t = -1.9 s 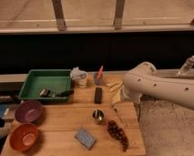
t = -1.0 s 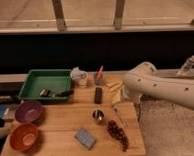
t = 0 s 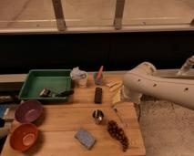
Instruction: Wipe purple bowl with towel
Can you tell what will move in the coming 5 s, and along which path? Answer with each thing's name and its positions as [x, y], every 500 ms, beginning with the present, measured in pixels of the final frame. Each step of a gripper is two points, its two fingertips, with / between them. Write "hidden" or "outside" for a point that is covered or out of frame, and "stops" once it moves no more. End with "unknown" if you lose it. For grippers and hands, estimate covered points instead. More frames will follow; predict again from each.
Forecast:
robot's right gripper: [113, 104]/[134, 102] [112, 102]/[133, 99] [101, 90]/[121, 84] [87, 77]/[105, 69] [80, 74]/[97, 65] [80, 77]/[96, 68] [73, 75]/[88, 67] [68, 76]/[82, 66] [66, 79]/[79, 70] [67, 80]/[80, 72] [70, 81]/[81, 74]

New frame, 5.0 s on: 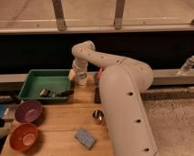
pale blue towel: [80, 75] [82, 75] [82, 75] [85, 72] [86, 71] [67, 73] [62, 73] [59, 75] [43, 85] [25, 97] [27, 98]
robot's right gripper: [70, 81]/[81, 74] [75, 78]/[78, 76] [76, 76]/[77, 75] [79, 70]/[80, 70] [80, 71]/[81, 71] [60, 76]/[61, 74] [55, 75]/[56, 74] [54, 77]/[55, 76] [36, 89]/[36, 88] [16, 104]/[17, 102] [17, 104]/[17, 103]

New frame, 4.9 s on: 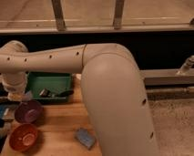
pale blue towel: [27, 96] [28, 107] [28, 109] [31, 110] [34, 107] [30, 105] [28, 110] [31, 113] [33, 112] [34, 109] [27, 111]
robot's right gripper: [17, 103]/[18, 102] [19, 113]/[19, 112] [16, 116]/[17, 115] [22, 116]/[23, 115] [29, 112]/[30, 111] [22, 109]/[22, 108] [13, 117]/[14, 115] [24, 118]/[25, 117] [26, 117]/[26, 116] [25, 113]/[26, 112] [17, 117]/[18, 116]

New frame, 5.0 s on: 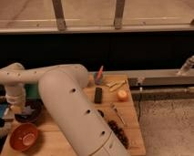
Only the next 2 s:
pale blue towel: [27, 111] [29, 114] [31, 115] [29, 112] [23, 111]
purple bowl: [29, 112] [24, 113] [20, 115] stops
robot's right gripper: [17, 117]/[18, 116] [13, 130]/[13, 129] [26, 124]/[27, 123] [27, 117]/[28, 116] [12, 121]/[12, 119]

